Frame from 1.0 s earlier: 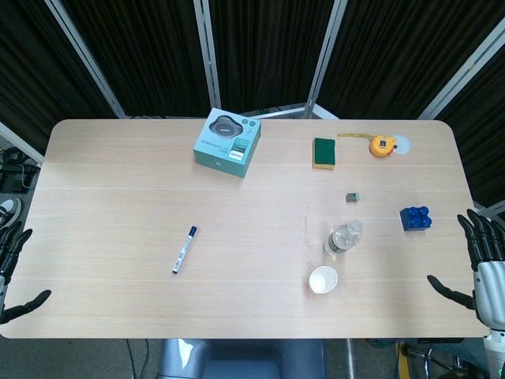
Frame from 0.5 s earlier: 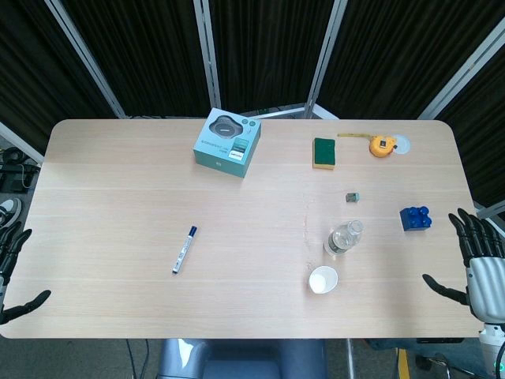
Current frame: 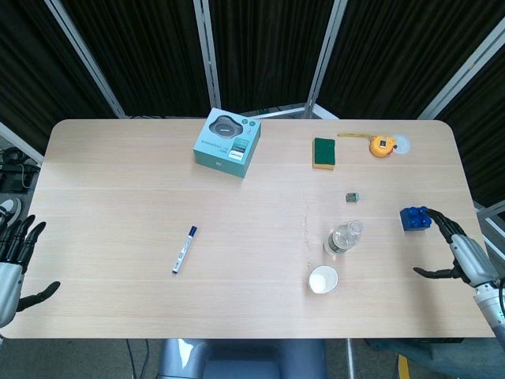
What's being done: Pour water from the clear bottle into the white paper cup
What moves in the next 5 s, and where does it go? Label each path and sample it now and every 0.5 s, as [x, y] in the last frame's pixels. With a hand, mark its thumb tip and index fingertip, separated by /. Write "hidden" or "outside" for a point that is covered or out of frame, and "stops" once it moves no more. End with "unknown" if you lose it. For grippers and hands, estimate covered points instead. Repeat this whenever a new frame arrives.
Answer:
clear plastic bottle: [343, 238] [343, 238] [343, 238] [341, 237] [343, 231] [365, 227] [382, 245] [375, 257] [372, 257] [377, 255] [379, 254]
left robot hand: [59, 283]/[45, 223] [62, 277]/[50, 219] [58, 274]/[44, 216] [57, 272]/[42, 214] [56, 271]/[42, 213] [63, 273]/[51, 215] stops
right robot hand: [414, 268]/[426, 212] [370, 260]/[371, 209] [343, 257]/[341, 208] [330, 253]/[328, 211] [327, 244]/[329, 226] [350, 239]/[354, 214] [377, 258]/[371, 230] [374, 271]/[366, 241] [374, 270]/[365, 239] [379, 267]/[368, 236] [379, 267]/[367, 237]

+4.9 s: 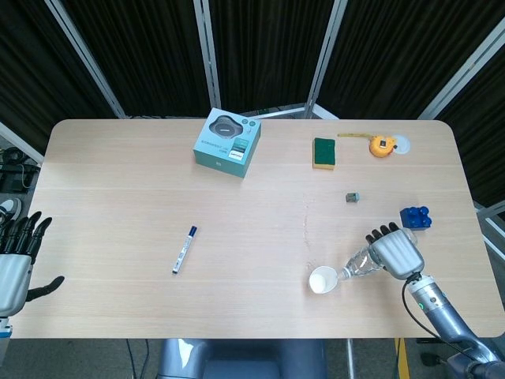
clear plastic bottle: [378, 254] [382, 252] [382, 252] [380, 251] [374, 239] [356, 223] [347, 220] [347, 221] [348, 224] [352, 230] [354, 234]
left robot hand: [63, 277]/[51, 219] [63, 277]/[50, 219] [64, 278]/[51, 219] [64, 278]/[52, 219] [64, 277]/[52, 218] [67, 278]/[55, 219] [68, 277]/[58, 218] [70, 279]/[61, 220] [70, 280]/[62, 221] stops
right robot hand: [379, 267]/[367, 237] [381, 265]/[369, 235] [382, 265]/[370, 235] [379, 264]/[369, 234] [367, 253]/[364, 223] [340, 232]/[346, 212] [330, 226]/[337, 211] [329, 227]/[335, 210] [332, 229]/[338, 204] [341, 236]/[349, 199] [359, 249]/[371, 201]

